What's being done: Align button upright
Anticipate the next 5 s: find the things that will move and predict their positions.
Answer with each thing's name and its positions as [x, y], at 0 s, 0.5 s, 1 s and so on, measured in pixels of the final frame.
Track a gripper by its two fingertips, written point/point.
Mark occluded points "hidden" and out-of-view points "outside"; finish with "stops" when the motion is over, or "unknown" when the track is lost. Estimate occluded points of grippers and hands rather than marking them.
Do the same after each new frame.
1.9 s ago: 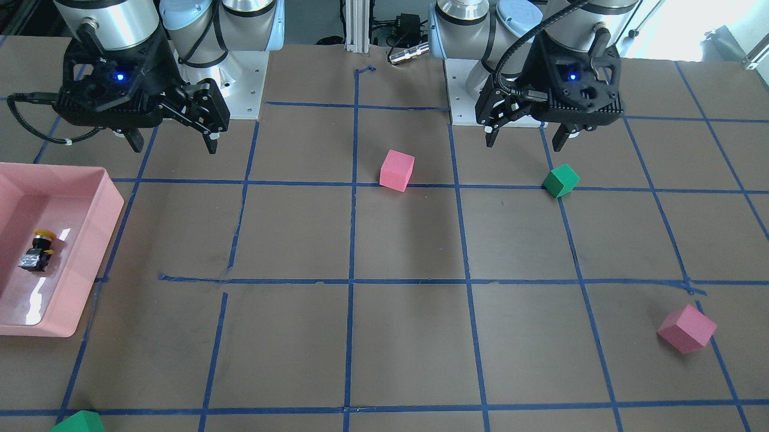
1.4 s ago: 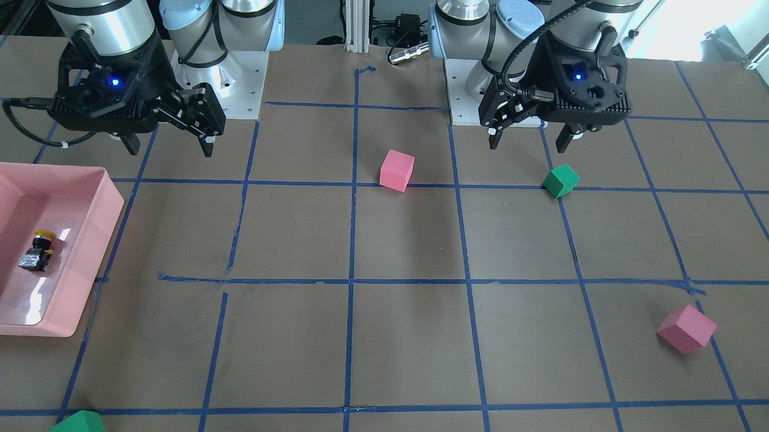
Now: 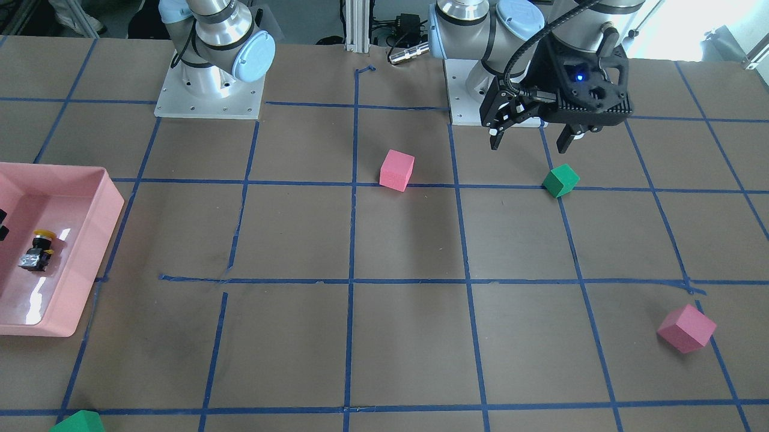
robot's right gripper: [6, 239]/outside [34, 263]/outside [46, 271]/[1, 267] [52, 271]/[7, 267] [60, 268]/[16, 264] [65, 265]/[23, 261] [65, 264]/[27, 261] [58, 263]/[37, 262] [41, 263]/[21, 262] [6, 259]/outside [23, 264]/outside

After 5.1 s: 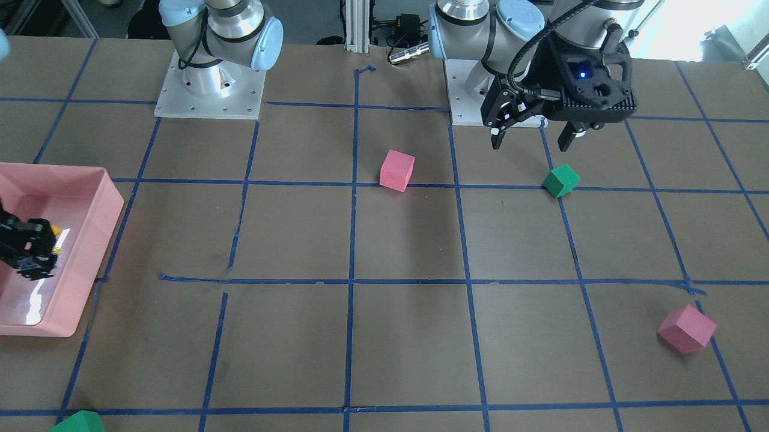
yellow-capped black push button: [46, 246] [164, 262] [274, 277] hidden hidden hidden hidden hidden hidden hidden [356, 274]
robot's right gripper: [50, 266]/[23, 265] [200, 272]/[175, 270] [293, 281]/[271, 276] [348, 285]/[328, 280] [368, 283]/[349, 280] [368, 283]/[350, 280] [367, 281]/[349, 278] [369, 280]/[346, 276] [377, 270]/[332, 266] [323, 243]/[271, 240] [226, 183]/[167, 182]

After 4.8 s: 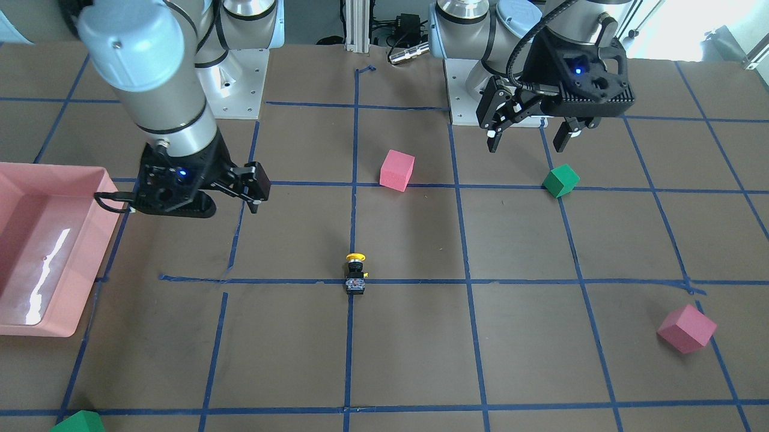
robot's left gripper: [553, 148]/[493, 149] [554, 148]/[494, 149] [554, 148]/[494, 149] [554, 149]/[494, 149] [546, 157]/[487, 158] [499, 187]/[441, 185] [450, 202]/[397, 202] [421, 220]/[372, 219] [409, 232]/[363, 233] [398, 238]/[354, 241] [394, 245]/[352, 249]
robot's right gripper: [253, 205]/[197, 203] [205, 161]/[143, 162] stops

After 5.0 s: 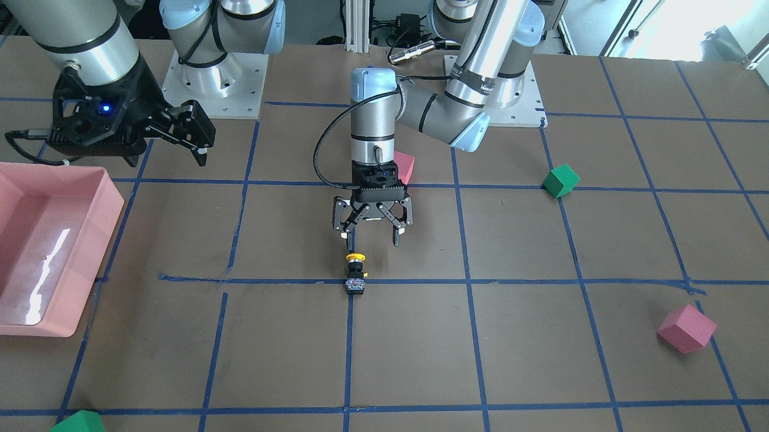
yellow-capped black push button: [356, 274] [356, 274] [356, 274] [356, 274] [351, 272] [346, 267] [344, 257] [335, 257] [342, 262] [344, 265] [344, 267]
robot's left gripper: [395, 244]/[353, 248] [387, 256]/[346, 261] [380, 259]/[341, 261] [369, 265]/[351, 265] [365, 263]/[347, 263] [361, 256]/[341, 257] [356, 240]/[338, 245] [343, 242]/[330, 254] [343, 247]/[332, 261] [360, 250]/[349, 264] [356, 249]/[344, 265]

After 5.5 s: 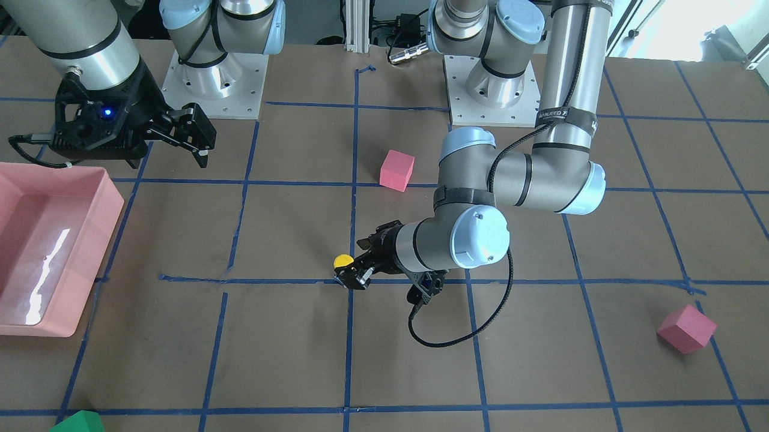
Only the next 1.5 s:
robot's left gripper: [360, 245]/[342, 269] [385, 237]/[361, 262] [441, 188]/[403, 203] [500, 158]/[443, 155]

